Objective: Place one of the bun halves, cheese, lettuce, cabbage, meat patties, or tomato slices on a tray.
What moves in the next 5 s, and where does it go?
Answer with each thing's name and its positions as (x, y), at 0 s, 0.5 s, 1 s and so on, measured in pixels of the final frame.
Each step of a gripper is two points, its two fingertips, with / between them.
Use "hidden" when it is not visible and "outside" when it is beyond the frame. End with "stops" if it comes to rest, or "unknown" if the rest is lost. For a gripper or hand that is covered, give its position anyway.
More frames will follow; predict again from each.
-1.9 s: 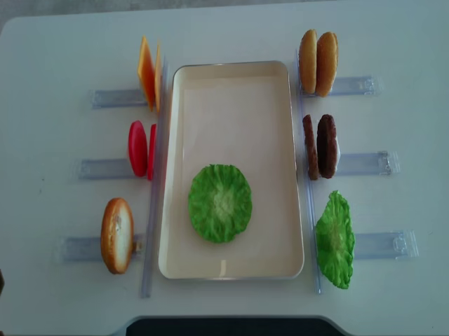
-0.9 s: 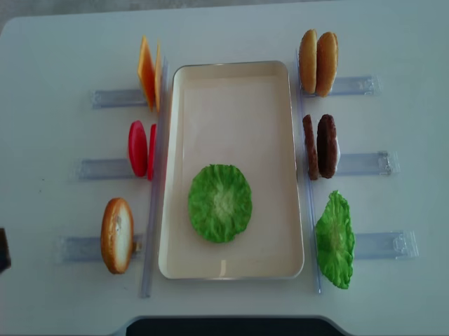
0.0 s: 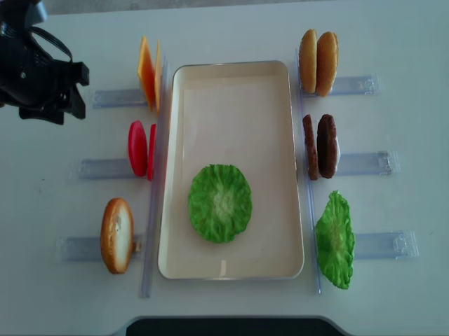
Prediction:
red tomato slice: (152, 152) (152, 152) (152, 152) (152, 152) (152, 152) (151, 152) (150, 154) (145, 142) (122, 130) (102, 179) (152, 155)
black robot gripper: (82, 117)/(60, 123) (153, 115)/(120, 119) (167, 119)/(133, 125) (173, 142)/(139, 147) (171, 152)/(139, 154) (168, 157)/(142, 158) (156, 157)/(146, 156) (145, 143)/(138, 141) (118, 134)/(112, 134) (99, 181)/(92, 184) (146, 159)/(140, 162)

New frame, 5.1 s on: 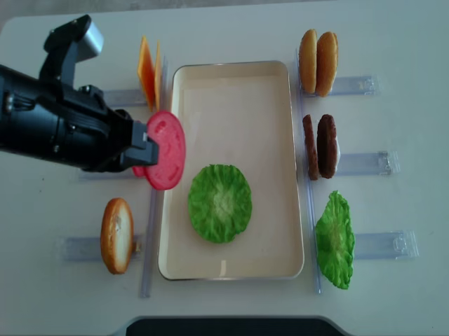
red tomato slice: (164, 150) (195, 166) (213, 178) (221, 187) (223, 190) (222, 188) (228, 197) (228, 199) (225, 198) (223, 199) (220, 202)
black robot gripper: (157, 154)/(152, 157) (186, 171)/(181, 174) (203, 182)/(198, 186) (211, 189)/(205, 194) (214, 192)/(207, 197) (213, 190)/(207, 195) (218, 199)/(212, 203) (219, 201)/(213, 205) (216, 199)/(210, 203) (217, 198)/(208, 204) (220, 192)/(202, 209)

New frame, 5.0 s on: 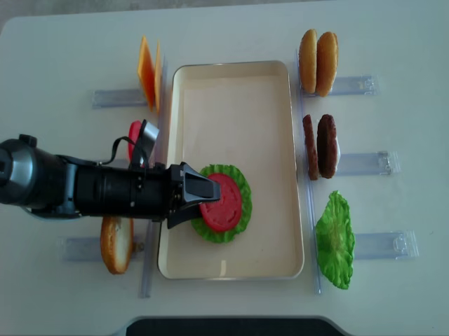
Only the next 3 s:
black robot gripper: (220, 191)/(201, 209) (209, 193)/(192, 210) (160, 183)/(136, 198) (82, 174)/(46, 183) (44, 205)/(14, 217) (22, 251)/(5, 270) (10, 274)/(0, 297)

